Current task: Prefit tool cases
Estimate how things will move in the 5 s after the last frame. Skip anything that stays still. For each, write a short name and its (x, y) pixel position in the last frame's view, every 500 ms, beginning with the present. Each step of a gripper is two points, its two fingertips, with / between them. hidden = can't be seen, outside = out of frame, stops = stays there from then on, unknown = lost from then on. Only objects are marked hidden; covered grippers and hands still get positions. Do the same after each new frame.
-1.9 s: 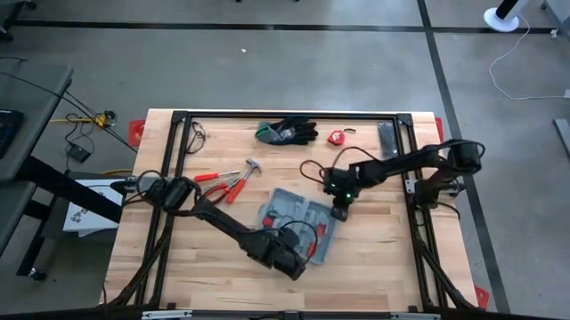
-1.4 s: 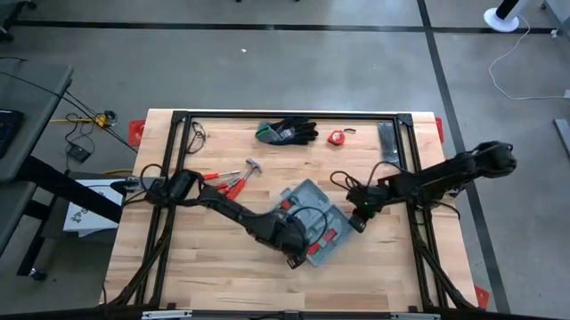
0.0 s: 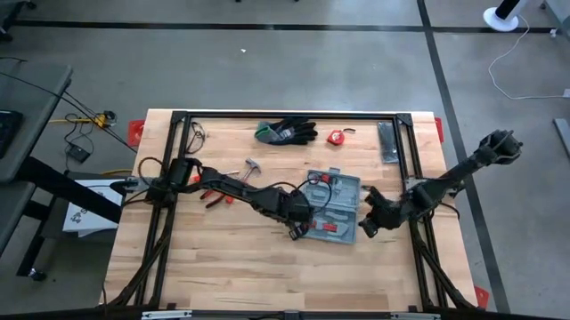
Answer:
robot's left gripper: (295, 213)/(295, 213) (304, 221)/(304, 221) (276, 239)/(276, 239) (269, 243)/(269, 243) (269, 242)/(269, 242) (269, 241)/(269, 241) (270, 240)/(270, 240) (268, 242)/(268, 242) (267, 243)/(267, 243) (269, 238)/(269, 238) (269, 238)/(269, 238)
robot's right gripper: (359, 224)/(359, 224) (333, 201)/(333, 201) (299, 218)/(299, 218) (280, 226)/(280, 226) (281, 227)/(281, 227) (292, 219)/(292, 219) (288, 223)/(288, 223) (289, 223)/(289, 223) (287, 225)/(287, 225) (289, 218)/(289, 218) (286, 220)/(286, 220)

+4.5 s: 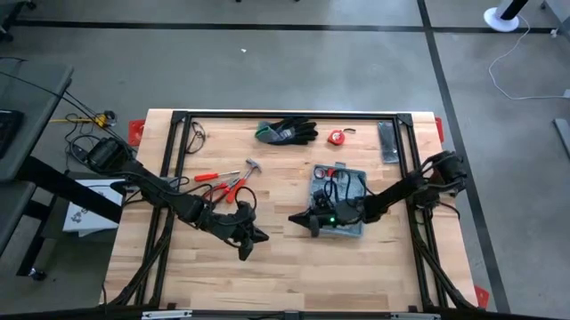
grey plastic tool case: (337, 200) (337, 200) (334, 203) (335, 200) (336, 198) (336, 198) (336, 198) (319, 210) (304, 210) (299, 208) (299, 208)
robot's left gripper: (269, 238)/(269, 238) (269, 238)/(269, 238) (267, 238)/(267, 238) (267, 238)/(267, 238) (267, 237)/(267, 237) (279, 217)/(279, 217) (302, 212)/(302, 212) (296, 234)/(296, 234) (270, 222)/(270, 222) (239, 210)/(239, 210) (241, 191)/(241, 191)
robot's right gripper: (289, 218)/(289, 218) (286, 220)/(286, 220) (284, 218)/(284, 218) (289, 227)/(289, 227) (290, 228)/(290, 228) (327, 214)/(327, 214) (369, 211)/(369, 211) (353, 222)/(353, 222) (341, 225)/(341, 225) (334, 215)/(334, 215) (317, 222)/(317, 222)

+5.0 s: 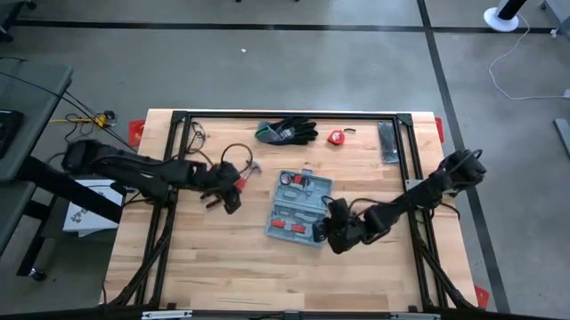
red-handled screwdriver: hidden (216, 175) (215, 180) (216, 183) (229, 178) (256, 211) (276, 226) (281, 230) (284, 233) stops
robot's left gripper: (241, 191)/(241, 191) (226, 172)/(228, 178) (220, 175)/(223, 185) (224, 183)/(225, 183) (239, 173)/(239, 173) (267, 205)/(267, 205) (283, 220)/(283, 220) (299, 233)/(299, 233) (296, 235)/(296, 235) (301, 237)/(301, 238) (300, 237)/(300, 240)
robot's right gripper: (317, 222)/(317, 222) (321, 218)/(321, 218) (324, 218)/(324, 218) (325, 222)/(325, 222) (326, 223)/(326, 223) (327, 219)/(327, 219) (327, 219)/(328, 219) (340, 207)/(340, 207) stops

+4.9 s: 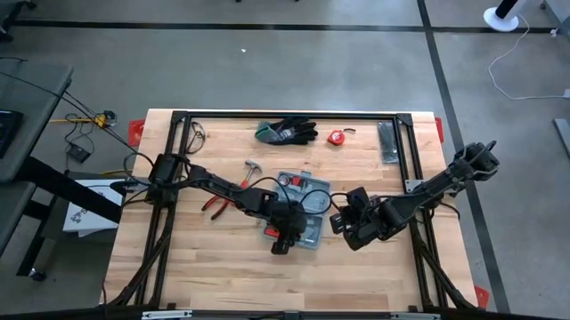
grey plastic tool case: (297, 211) (297, 211) (297, 212) (297, 212) (297, 212) (296, 212) (295, 211) (295, 210) (303, 205) (307, 203) (308, 202)
red-handled screwdriver: (287, 236) (286, 235) (291, 239) (291, 243) (291, 242) (291, 241) (290, 240) (290, 238) (295, 233) stops
robot's left gripper: (300, 238)/(300, 240) (294, 236)/(294, 238) (279, 235)/(279, 235) (282, 237)/(282, 237) (283, 237)/(283, 237) (277, 222)/(277, 222) (259, 205)/(260, 207) (259, 206)/(265, 213) (254, 209)/(255, 210) (252, 205)/(253, 206) (271, 207)/(271, 208)
robot's right gripper: (340, 208)/(340, 208) (322, 220)/(322, 220) (300, 242)/(300, 242) (305, 245)/(305, 245) (307, 243)/(307, 243) (306, 243)/(306, 243) (305, 240)/(305, 240) (305, 240)/(305, 240) (305, 238)/(305, 238) (308, 224)/(308, 224) (314, 205)/(314, 205)

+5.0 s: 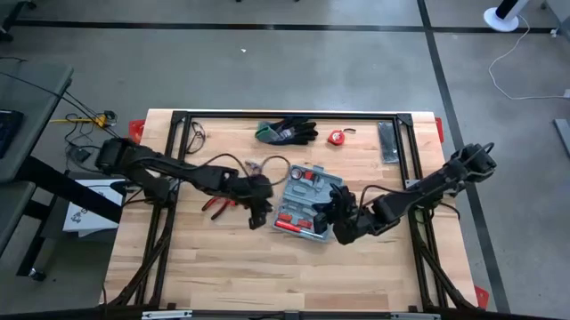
robot's left gripper: (271, 207)/(271, 208) (297, 205)/(297, 206) (303, 206)/(302, 207) (303, 206)/(302, 207) (304, 199)/(303, 205) (304, 190)/(303, 197) (299, 194)/(299, 200) (281, 188)/(282, 194) (261, 199)/(263, 204) stops
robot's right gripper: (314, 205)/(314, 205) (314, 202)/(314, 202) (318, 199)/(318, 199) (319, 198)/(319, 198) (320, 198)/(320, 198) (322, 197)/(322, 197) (322, 196)/(322, 196) (302, 204)/(302, 204) (300, 205)/(300, 205) (297, 205)/(297, 205) (302, 196)/(302, 196)

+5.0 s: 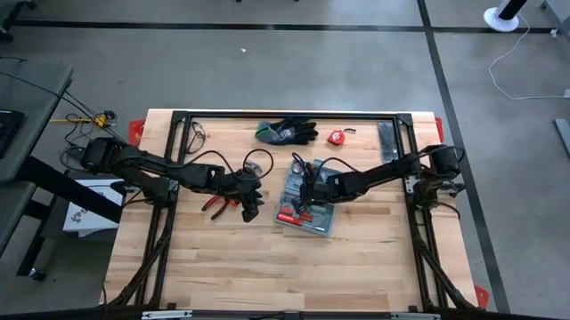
grey plastic tool case: (308, 197) (306, 198) (313, 200) (313, 200) (313, 200) (313, 200) (313, 200) (313, 200) (309, 201) (302, 211) (300, 213)
red-handled screwdriver: (299, 222) (297, 224) (304, 227) (304, 227) (304, 227) (304, 227) (304, 227) (304, 227) (303, 228) (303, 240) (299, 242)
robot's left gripper: (262, 196)/(264, 202) (262, 195)/(264, 201) (262, 195)/(264, 201) (262, 189)/(265, 194) (273, 191)/(276, 195) (273, 205)/(274, 209) (273, 194)/(275, 198) (276, 199)/(279, 203) (278, 206)/(280, 210) (269, 223)/(271, 228) (253, 212)/(256, 217)
robot's right gripper: (302, 196)/(302, 196) (303, 202)/(303, 202) (304, 200)/(304, 200) (324, 202)/(324, 202) (332, 202)/(332, 202) (346, 215)/(346, 215) (349, 219)/(349, 219) (346, 215)/(346, 215) (336, 205)/(336, 205) (327, 210)/(327, 210) (327, 211)/(327, 211)

